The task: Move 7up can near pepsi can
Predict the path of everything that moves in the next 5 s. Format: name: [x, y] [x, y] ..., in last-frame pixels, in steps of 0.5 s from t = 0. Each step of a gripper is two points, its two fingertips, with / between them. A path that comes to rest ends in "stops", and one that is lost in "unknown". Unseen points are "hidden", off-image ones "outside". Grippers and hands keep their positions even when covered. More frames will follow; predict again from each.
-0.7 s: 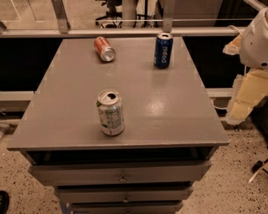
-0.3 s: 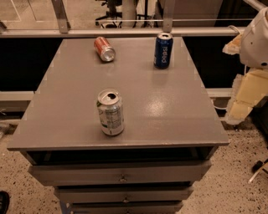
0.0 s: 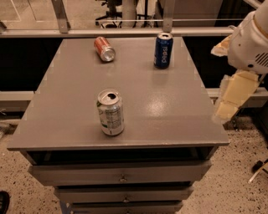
silver 7up can: [111, 112] [111, 112] [111, 112] [111, 112] [111, 112] [111, 112] [110, 111] [115, 100] [125, 83] [138, 70] [148, 69]
robot gripper: [217, 120]/[213, 52] [184, 123]/[182, 64] [162, 127]/[161, 74] [147, 131]/[144, 81] [134, 135]/[131, 86] [124, 135]/[121, 85] [109, 125]/[111, 90] [115, 112]/[118, 88] [126, 94]/[129, 73] [139, 80]/[142, 59] [148, 79]/[153, 60]

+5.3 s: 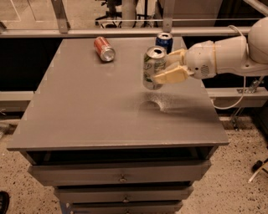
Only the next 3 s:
silver 7up can: [154, 68] [169, 62] [183, 56] [182, 54] [181, 52] [181, 54] [182, 56]
robot gripper: [154, 79]/[160, 60] [168, 72]/[174, 55] [183, 65]/[188, 50] [180, 62]/[187, 48] [178, 59]/[186, 46] [178, 63]/[189, 46] [182, 71]/[198, 44]

